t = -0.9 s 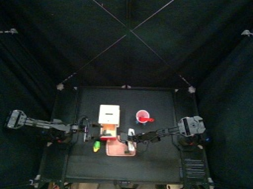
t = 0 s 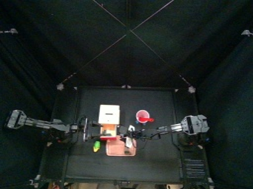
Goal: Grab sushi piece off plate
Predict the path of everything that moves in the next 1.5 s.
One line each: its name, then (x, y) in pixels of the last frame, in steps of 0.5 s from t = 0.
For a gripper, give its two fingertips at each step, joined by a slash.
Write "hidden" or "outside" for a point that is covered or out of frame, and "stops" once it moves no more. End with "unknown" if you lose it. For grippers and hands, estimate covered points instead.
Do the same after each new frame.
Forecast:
robot's right gripper: (119, 141)/(120, 136) (124, 144)/(127, 137) stops

